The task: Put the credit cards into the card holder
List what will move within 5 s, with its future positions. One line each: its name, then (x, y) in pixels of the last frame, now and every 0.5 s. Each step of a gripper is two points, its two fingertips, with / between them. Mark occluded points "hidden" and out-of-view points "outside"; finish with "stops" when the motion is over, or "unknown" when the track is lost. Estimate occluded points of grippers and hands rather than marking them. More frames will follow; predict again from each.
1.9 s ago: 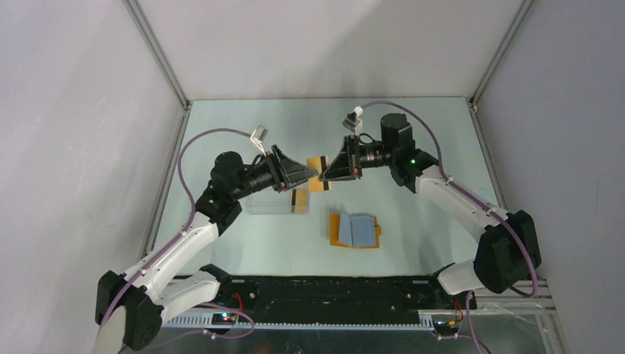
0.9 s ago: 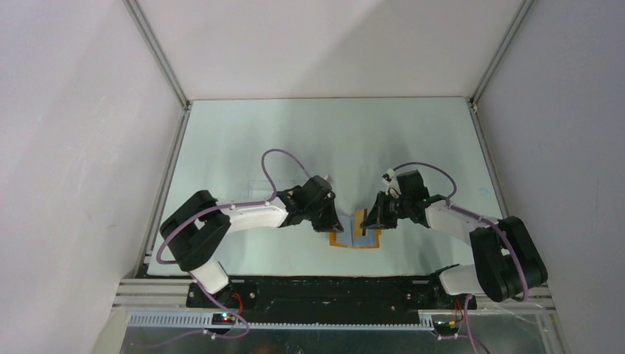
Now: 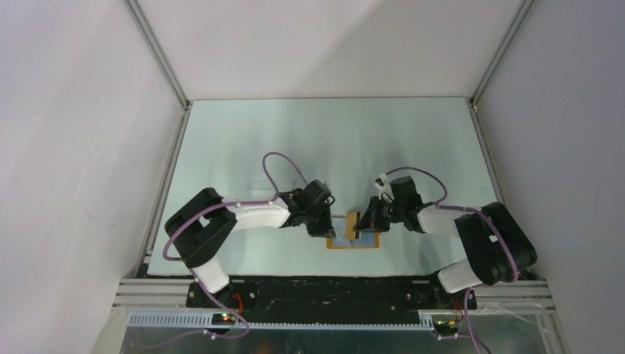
gold credit card with black stripe: (353, 226) (351, 231) (348, 232) (345, 233) (343, 234) (339, 235) (346, 234) stops
robot's left gripper: (334, 235)/(334, 235) (327, 231)/(328, 231) (325, 230)/(326, 230) (326, 231)/(326, 231) (326, 231)/(326, 231) (325, 231)/(325, 231) (310, 225)/(320, 222) (315, 228)/(326, 224) (331, 223)/(340, 219) (319, 241)/(331, 237) (336, 240)/(346, 236)
robot's right gripper: (354, 229)/(354, 229) (352, 234)/(352, 234) (349, 236)/(349, 236) (344, 237)/(345, 238) (333, 237)/(348, 239) (325, 239)/(342, 242) (332, 242)/(353, 241) (332, 241)/(354, 239) (336, 237)/(359, 237) (353, 233)/(363, 232) (358, 237)/(359, 237)

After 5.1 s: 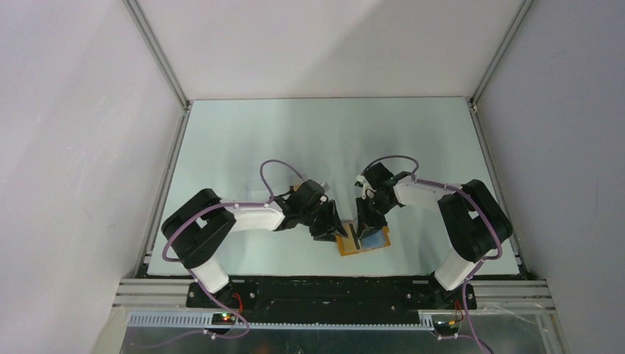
gold credit card with black stripe: (350, 238) (363, 237) hidden hidden hidden hidden hidden hidden hidden hidden hidden
orange card holder: (362, 236) (377, 234) (382, 235) (370, 243) (359, 243) stops
robot's left gripper: (338, 239)/(347, 236) (361, 229)/(370, 226) (379, 230)/(388, 227) (368, 235)/(378, 231) (344, 235)/(352, 233) (339, 237)/(347, 236) (343, 239)/(350, 238) (345, 240)/(351, 239) stops
robot's right gripper: (358, 237)/(359, 238) (372, 219)/(374, 220) (399, 222)/(400, 223) (377, 231)/(378, 232) (372, 238)/(374, 239) (371, 237)/(379, 240) (374, 241)/(379, 243) (373, 247)/(386, 249) (373, 250)/(386, 250) (372, 251)/(388, 251) (374, 245)/(384, 245)

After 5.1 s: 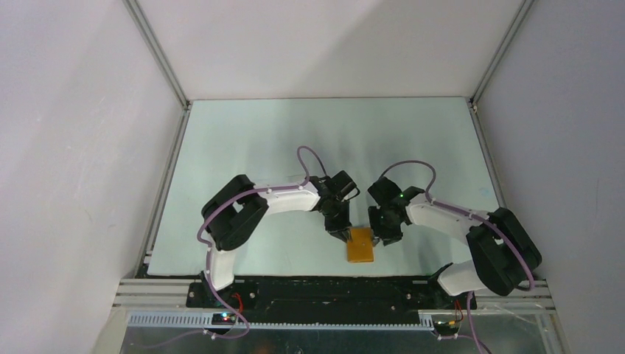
robot's right gripper: (373, 243)/(383, 243) (367, 225)/(375, 226) (377, 229)/(382, 231) (372, 233)/(374, 234) (371, 235)/(371, 235) (374, 240)/(374, 240) (377, 243)/(377, 243) (375, 247)/(375, 247) (377, 254)/(377, 254) (373, 252)/(384, 253) (375, 252)/(376, 252)

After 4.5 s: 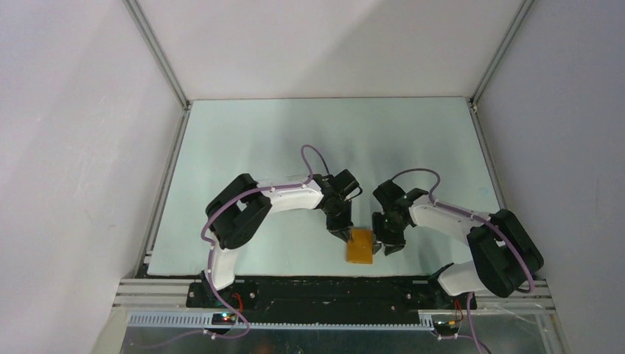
orange card holder: (359, 245) (356, 239) (353, 233) (352, 232) (351, 232) (349, 232) (347, 231) (346, 228) stops
robot's left gripper: (349, 242)/(350, 242) (349, 241)/(350, 241) (330, 239)/(341, 237) (320, 232)/(331, 230) (321, 230)/(329, 228) (326, 228)/(333, 227) (326, 229)/(335, 227) (326, 233)/(332, 232) stops
robot's right gripper: (373, 252)/(384, 253) (376, 251)/(376, 252) (363, 227)/(366, 227) (358, 223)/(367, 226) (357, 227)/(367, 234) (356, 222)/(363, 229) (350, 216)/(356, 223) (343, 209)/(347, 217) (339, 205)/(343, 212) (336, 189)/(339, 196) (346, 180)/(348, 187)

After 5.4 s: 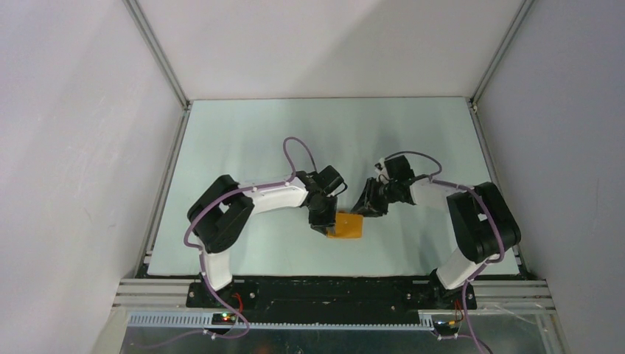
orange card holder: (345, 226) (340, 239) (338, 245) (339, 242) (341, 240) (342, 238) (351, 239) (353, 241) (356, 244) (365, 248) (373, 252)
robot's left gripper: (326, 233)/(333, 233) (311, 214)/(326, 212) (305, 246)/(325, 241) (317, 242)/(334, 236) (316, 242)/(334, 235) (318, 239)/(334, 234) (339, 229)/(351, 226) (349, 235)/(351, 234) (354, 239)/(354, 239) stops
robot's right gripper: (352, 212)/(356, 214) (349, 250)/(352, 251) (354, 245)/(360, 249) (346, 240)/(346, 240) (350, 227)/(350, 227) (348, 232)/(348, 232) (355, 228)/(359, 235) (359, 228)/(363, 234) (362, 230)/(362, 232) (366, 229)/(373, 235) (380, 237)/(392, 244)

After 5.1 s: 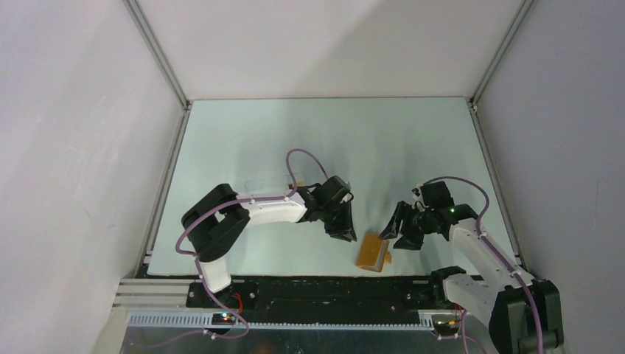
orange card holder: (373, 252) (371, 252) (350, 254) stops
robot's right gripper: (380, 237)/(393, 245) (381, 243)/(384, 245) (358, 244)/(360, 245) (352, 236)/(363, 240) (360, 258)/(370, 264) (353, 245)/(361, 252) (360, 225)/(368, 233) (360, 242)/(367, 246) (356, 246)/(358, 246) (363, 255)/(364, 255) (365, 239)/(372, 242)

